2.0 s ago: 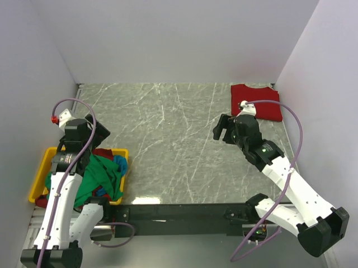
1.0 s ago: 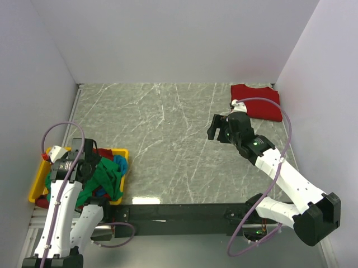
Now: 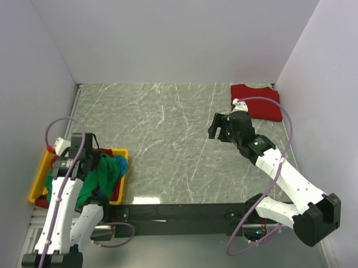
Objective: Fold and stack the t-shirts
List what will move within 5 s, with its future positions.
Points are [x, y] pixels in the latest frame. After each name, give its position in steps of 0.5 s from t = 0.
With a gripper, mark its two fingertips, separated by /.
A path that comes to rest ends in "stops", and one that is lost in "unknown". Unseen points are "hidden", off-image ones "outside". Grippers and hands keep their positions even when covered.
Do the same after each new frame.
green t-shirt: [84, 178] [91, 150] [161, 92] [191, 126] [189, 132] [189, 132] [189, 132] [189, 132] [190, 131] [196, 130] [202, 128]
robot's left gripper: [97, 158]/[97, 158] [103, 99]/[103, 99] [157, 47]/[157, 47] [158, 107]/[167, 100] [151, 139]/[163, 133] [145, 149]/[157, 145] [149, 149]/[161, 145] [153, 146]/[165, 142] [156, 144]/[167, 141] [162, 130]/[174, 127] [147, 149]/[158, 146]
robot's right gripper: [209, 129]/[225, 132] [210, 127]/[226, 129] [214, 125]/[230, 128] [218, 124]/[235, 128] [228, 128]/[243, 135] [230, 136]/[242, 143] [229, 130]/[238, 135] [232, 131]/[237, 134] [234, 128]/[234, 128] [253, 118]/[253, 118] [247, 132]/[247, 132]

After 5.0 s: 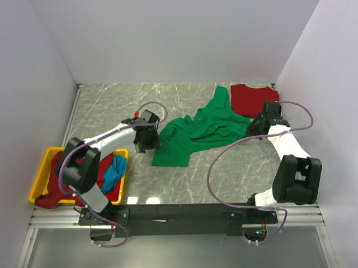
green t-shirt: [202, 128] [202, 128] [202, 128] [202, 128] [200, 128] [195, 130] [196, 132] stops
robot's left gripper: [146, 152]/[158, 148] [149, 166]/[158, 163] [149, 165]/[155, 163] [150, 165]/[154, 163] [150, 155]/[150, 155] [136, 139]/[136, 139] [135, 139]/[135, 139] [137, 136]/[137, 136] [136, 138]/[136, 138] [137, 140]/[137, 140] [137, 141]/[137, 141]
robot's right gripper: [247, 133]/[247, 133] [244, 139]/[244, 139] [244, 138]/[244, 138] [244, 138]/[244, 138] [239, 138]/[239, 138] [238, 150]/[238, 150] [236, 162]/[246, 169] [242, 166]/[246, 171] [243, 163]/[246, 168] [243, 166]/[246, 170] [243, 163]/[245, 166]

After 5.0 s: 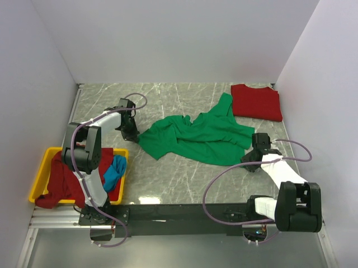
green t-shirt: [197, 134] [197, 134] [192, 112] [187, 90] [179, 97] [193, 123] [192, 92] [193, 90] [198, 116] [203, 143] [202, 150]
robot's left gripper: [137, 141]/[137, 141] [137, 141]/[137, 141] [137, 88]/[137, 88] [117, 48]/[117, 48] [88, 41]/[88, 41] [128, 45]/[128, 45] [126, 30]/[126, 30] [85, 29]/[85, 29] [81, 21]/[81, 21] [148, 55]/[151, 53] [158, 97]/[168, 90]
robot's right gripper: [243, 163]/[245, 167] [244, 164]/[244, 164] [255, 112]/[255, 112] [260, 70]/[260, 70] [282, 76]/[282, 76] [264, 66]/[264, 66] [267, 48]/[267, 48] [300, 62]/[300, 62] [329, 77]/[329, 77] [277, 94]/[277, 94] [257, 105]/[269, 113]

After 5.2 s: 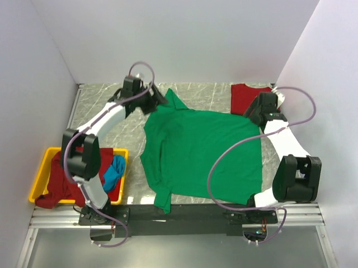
green t-shirt: [201, 152] [201, 152] [201, 150] [200, 145] [199, 140] [199, 139] [199, 139] [200, 135] [201, 132] stops
robot's left gripper: [157, 109]/[168, 102] [152, 137]/[163, 128] [150, 136]/[161, 128] [145, 124]/[157, 117] [150, 110]/[162, 105] [150, 120]/[163, 115] [149, 137]/[161, 131] [151, 131]/[163, 125] [152, 118]/[164, 112] [149, 116]/[159, 111] [145, 144]/[154, 139]
robot's right gripper: [249, 115]/[261, 123] [234, 130]/[244, 137] [232, 133]/[243, 141] [235, 128]/[244, 136] [235, 121]/[244, 128] [227, 121]/[238, 128] [224, 141]/[234, 147] [227, 138]/[237, 145] [228, 126]/[238, 133] [232, 117]/[242, 125] [232, 137]/[242, 144]

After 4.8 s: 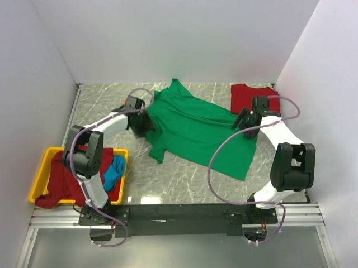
green t-shirt: [201, 130] [201, 130] [201, 130] [197, 130] [195, 130] [195, 130] [195, 129] [197, 124] stops
robot's left gripper: [146, 136]/[155, 131] [147, 143]/[156, 138] [151, 142]/[151, 142] [139, 137]/[139, 137] [130, 139]/[141, 135] [144, 141]/[152, 137] [148, 137]/[156, 133] [156, 121]/[164, 117] [151, 123]/[160, 119] [136, 138]/[144, 134] [132, 139]/[139, 136]
robot's right gripper: [232, 129]/[243, 136] [232, 136]/[243, 143] [230, 144]/[240, 152] [231, 143]/[241, 152] [231, 143]/[241, 151] [233, 144]/[243, 151] [234, 141]/[244, 149] [236, 132]/[245, 140] [236, 128]/[245, 136] stops

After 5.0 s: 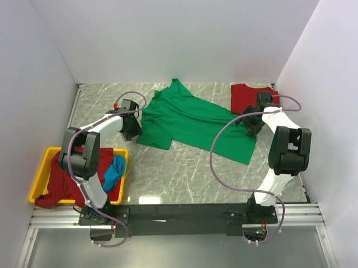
green t-shirt: [198, 122] [198, 122] [198, 122] [198, 122] [198, 122] [199, 122] [198, 123] [197, 126] [194, 130] stops
robot's left gripper: [132, 139]/[139, 136] [133, 141]/[139, 138] [138, 141]/[139, 140] [139, 140]/[139, 140] [140, 141]/[140, 141] [140, 141]/[140, 141] [139, 139]/[139, 139] [136, 138]/[136, 138] [130, 146]/[130, 146] [126, 156]/[126, 156] [131, 144]/[131, 144]
robot's right gripper: [236, 126]/[246, 134] [236, 126]/[246, 134] [236, 127]/[246, 135] [239, 143]/[249, 151] [247, 160]/[253, 166] [247, 159]/[250, 162] [246, 159]/[246, 159] [246, 166]/[246, 166] [242, 169]/[242, 169] [242, 176]/[242, 176] [243, 176]/[243, 176]

